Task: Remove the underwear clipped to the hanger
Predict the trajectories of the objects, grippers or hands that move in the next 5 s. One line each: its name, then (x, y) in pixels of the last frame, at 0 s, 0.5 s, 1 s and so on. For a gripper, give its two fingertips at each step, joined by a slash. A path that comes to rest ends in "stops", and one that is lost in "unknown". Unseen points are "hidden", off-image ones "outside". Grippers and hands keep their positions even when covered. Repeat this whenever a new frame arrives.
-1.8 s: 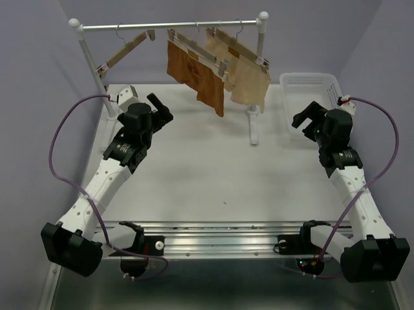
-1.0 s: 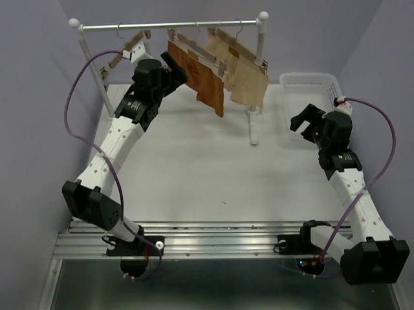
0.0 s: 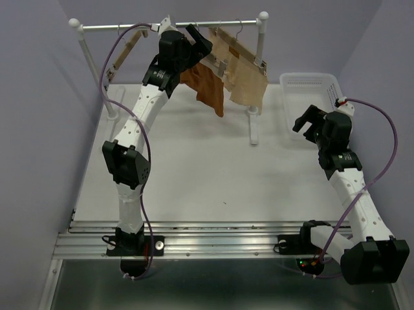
wooden clip hanger: (198, 48) (199, 47) (202, 45) (202, 41) (201, 39) (199, 48) (196, 50) (193, 59) (189, 88) (187, 126) (188, 154)
brown underwear: (199, 77) (202, 74) (205, 68) (202, 61) (202, 61) (201, 74) (201, 74) (198, 82) (191, 110) (190, 146) (192, 172)
robot's left gripper: (193, 56)/(210, 44) (200, 54)/(212, 44) (204, 51)/(209, 47) (203, 50)/(208, 47) (201, 46)/(207, 43) (200, 58)/(206, 55) (199, 59)/(201, 58) (195, 60)/(197, 59) (188, 89)/(190, 89) (185, 133)/(187, 134) (186, 163)/(187, 164)
robot's right gripper: (298, 119)/(319, 130) (298, 120)/(319, 130) (297, 121)/(318, 131) (297, 121)/(318, 131) (297, 121)/(318, 131) (294, 121)/(315, 130) (287, 123)/(308, 130) (286, 123)/(307, 129) (281, 124)/(302, 127) (236, 129)/(249, 112) (222, 137)/(226, 115)

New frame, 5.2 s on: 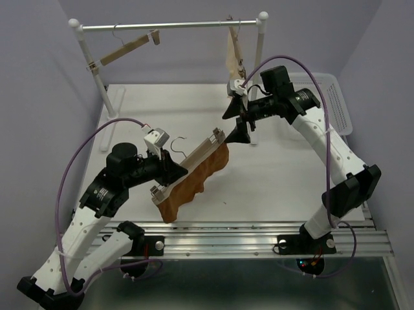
wooden clip hanger: (190, 163) (191, 167) (191, 168) (191, 168) (191, 169) (191, 168) (190, 162) (187, 144) (186, 121) (200, 121) (206, 120)
brown underwear: (193, 180) (192, 183) (192, 184) (192, 184) (192, 186) (178, 201) (173, 205) (179, 194) (189, 177) (196, 180) (200, 180)
robot's left gripper: (185, 169)/(187, 170) (187, 173)/(188, 175) (187, 174)/(188, 175) (186, 173)/(188, 175) (187, 175)/(188, 176) (186, 175)/(188, 177) (186, 170)/(188, 171) (182, 155)/(184, 155) (188, 123)/(189, 123) (202, 125)/(204, 125) (210, 127)/(211, 128)
robot's right gripper: (224, 141)/(222, 119) (228, 152)/(221, 131) (224, 154)/(218, 134) (222, 153)/(217, 137) (221, 149)/(219, 141) (221, 149)/(219, 143) (218, 142)/(220, 123) (223, 108)/(239, 91) (221, 120)/(232, 105) (210, 107)/(216, 104) (208, 101)/(209, 100)

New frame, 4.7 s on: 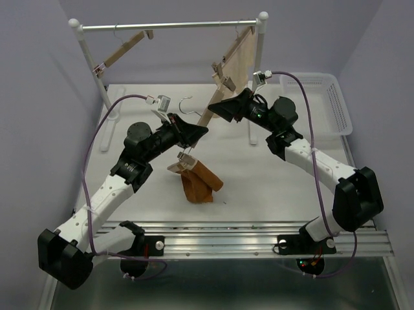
wooden clip hanger: (204, 121) (208, 119) (213, 118) (218, 115) (219, 116) (219, 117) (220, 117) (220, 118) (221, 119) (217, 118) (210, 115)
brown underwear: (197, 181) (202, 180) (206, 178) (210, 176) (212, 177) (215, 177) (216, 178) (217, 179) (218, 179) (213, 177) (207, 175)
robot's left gripper: (205, 127)/(207, 128) (211, 127)/(213, 128) (212, 127)/(218, 130) (206, 132)/(218, 136) (202, 148)/(213, 152) (203, 155)/(211, 158) (206, 155)/(211, 157) (208, 156)/(210, 156) (209, 156)/(211, 156) (205, 152)/(207, 151) (196, 147)/(198, 145)
robot's right gripper: (208, 105)/(213, 103) (208, 100)/(209, 99) (211, 99)/(211, 99) (218, 98)/(219, 98) (220, 100)/(220, 100) (220, 98)/(220, 99) (218, 98)/(218, 99) (218, 98)/(218, 99) (218, 100)/(218, 100) (216, 101)/(218, 104) (212, 106)/(215, 112)

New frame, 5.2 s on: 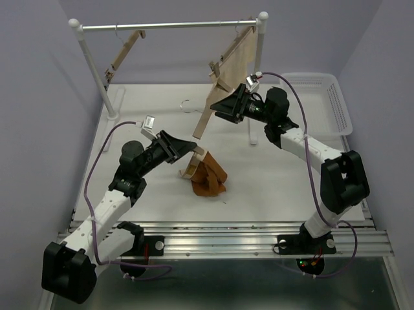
wooden clip hanger: (206, 114) (199, 110) (200, 112) (198, 118) (190, 121) (185, 120) (181, 113) (175, 103) (173, 87) (165, 69) (156, 56)
brown underwear: (206, 174) (195, 167) (197, 169) (200, 172) (207, 171) (222, 154) (279, 96) (296, 109) (304, 116) stops
robot's left gripper: (192, 144)/(195, 142) (184, 138)/(187, 136) (184, 139)/(187, 137) (183, 148)/(185, 146) (177, 151)/(180, 148) (175, 148)/(178, 146) (171, 144)/(174, 142) (165, 139)/(170, 137) (167, 119)/(173, 117) (163, 95)/(171, 93) (155, 82)/(164, 80)
robot's right gripper: (210, 108)/(214, 114) (205, 131)/(210, 125) (193, 166)/(194, 149) (196, 160)/(196, 160) (200, 160)/(201, 159) (220, 137)/(220, 137) (292, 69)/(292, 69) (302, 70)/(322, 74) (295, 78)/(319, 82) (301, 71)/(326, 76) (302, 71)/(328, 75)

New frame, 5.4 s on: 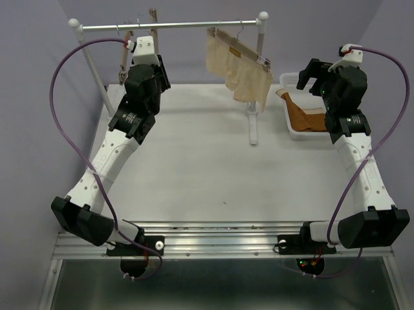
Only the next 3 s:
robot's left gripper: (152, 68)/(161, 67) (147, 65)/(155, 65) (144, 73)/(152, 73) (146, 75)/(154, 75) (130, 70)/(157, 71) (135, 107)/(157, 103) (143, 152)/(162, 145)
robot's right gripper: (303, 71)/(328, 75) (303, 72)/(329, 75) (302, 72)/(329, 76) (302, 72)/(329, 76) (300, 72)/(326, 74) (300, 81)/(323, 88) (297, 110)/(317, 122)

